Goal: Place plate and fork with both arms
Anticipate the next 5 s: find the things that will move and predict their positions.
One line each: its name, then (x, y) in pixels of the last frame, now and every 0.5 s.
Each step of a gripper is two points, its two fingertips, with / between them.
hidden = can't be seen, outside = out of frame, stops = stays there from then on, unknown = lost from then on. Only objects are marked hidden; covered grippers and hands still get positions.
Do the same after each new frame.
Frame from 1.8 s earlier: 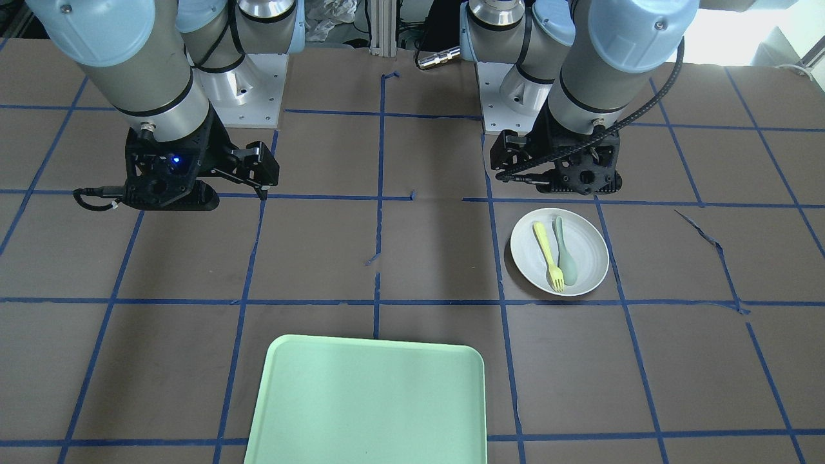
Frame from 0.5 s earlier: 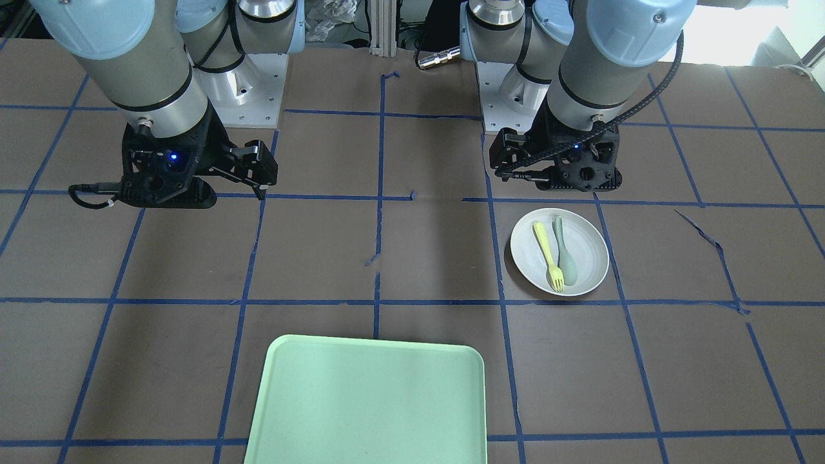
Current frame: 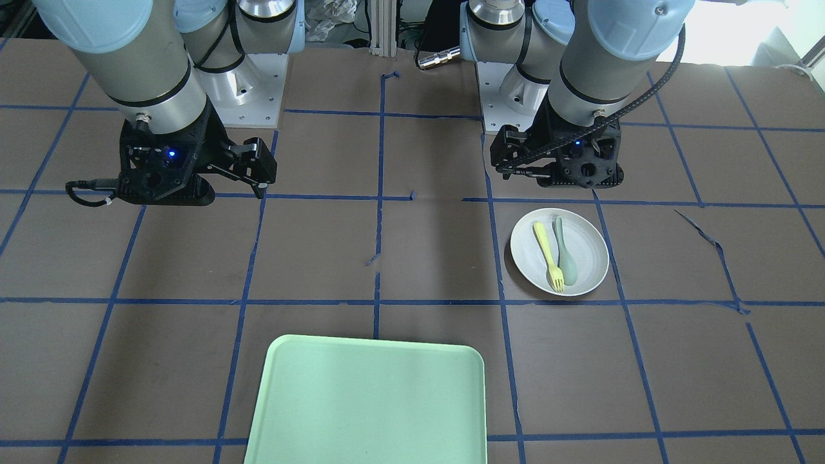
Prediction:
white round plate: (559, 251) (559, 251) (559, 251) (559, 251) (559, 251) (560, 251) (563, 249) (565, 249) (556, 261) (528, 292) (478, 328)
yellow plastic fork: (549, 256) (549, 256) (549, 256) (549, 256) (549, 256) (549, 256) (554, 252) (556, 252) (547, 265) (519, 296) (468, 332)
pale green spoon: (565, 253) (565, 253) (565, 253) (565, 253) (565, 253) (565, 253) (570, 251) (574, 251) (566, 263) (539, 293) (490, 327)
robot's left gripper: (566, 175)/(507, 175) (567, 174)/(508, 174) (596, 195)/(541, 195) (636, 228)/(590, 233) (628, 230)/(592, 230) (613, 233)/(584, 232) (598, 238)/(584, 237) (611, 243)/(609, 243) (603, 247)/(601, 246) (588, 270)/(587, 271) (517, 318)/(515, 318)

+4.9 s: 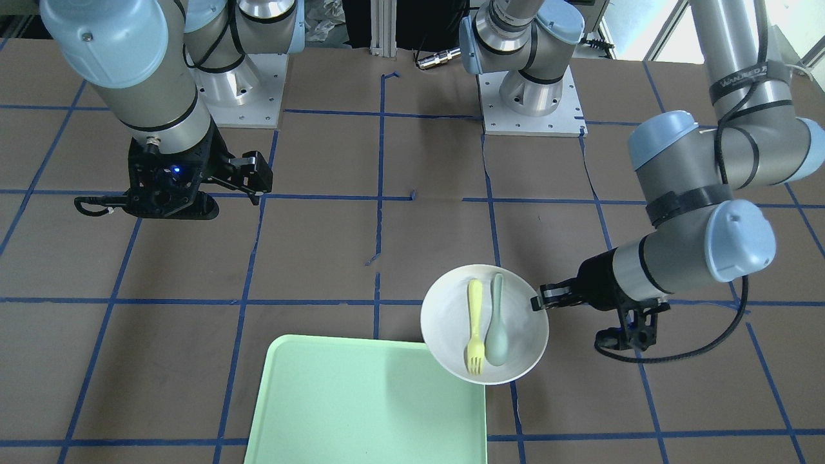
white round plate: (485, 324) (429, 361) (373, 399) (358, 407) stops
yellow plastic fork: (474, 327) (420, 366) (365, 405) (351, 412) (347, 412) stops
pale green spoon: (496, 322) (442, 361) (387, 400) (371, 409) stops
robot's left gripper: (527, 311)/(525, 311) (458, 369)/(456, 369) (421, 387)/(419, 387) (412, 394)/(403, 395) (481, 377)/(433, 377) (570, 339)/(516, 334) (571, 328)/(519, 323) (567, 334)/(516, 328) stops
robot's right gripper: (255, 200)/(192, 198) (257, 203)/(194, 201) (258, 207)/(195, 205) (259, 225)/(196, 223) (269, 291)/(207, 287) (323, 365)/(272, 358) (341, 394)/(309, 389) (351, 405)/(322, 401) (355, 404)/(326, 400) (354, 403)/(329, 400) (346, 401)/(336, 400)

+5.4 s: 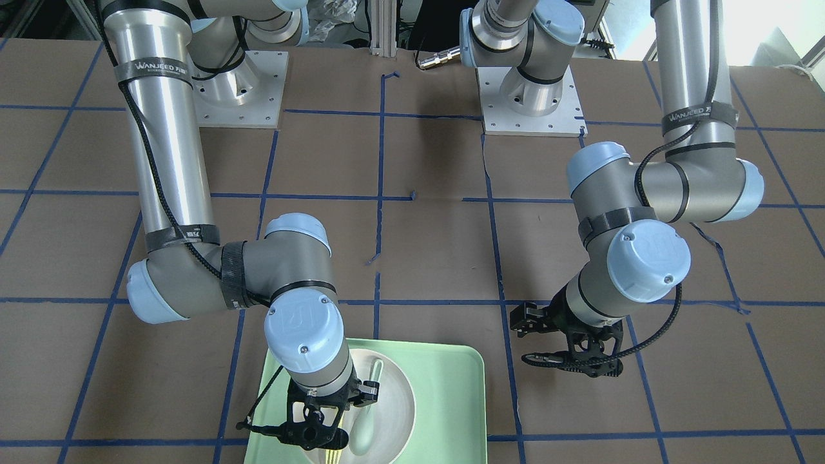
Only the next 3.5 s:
yellow plastic fork: (339, 416) (319, 414) (300, 412) (280, 410) stops
robot's left gripper: (571, 338)/(521, 332) (576, 338)/(526, 333) (575, 337)/(525, 332) (575, 337)/(525, 332) (581, 332)/(529, 327) (587, 276)/(532, 275) (589, 216)/(533, 218) (580, 197)/(523, 197)
robot's right gripper: (345, 403)/(335, 401) (301, 402)/(291, 401) (279, 392)/(268, 392) (284, 396)/(273, 396) (294, 390)/(248, 389) (282, 303)/(222, 303) (273, 203)/(210, 202) (274, 168)/(210, 166)

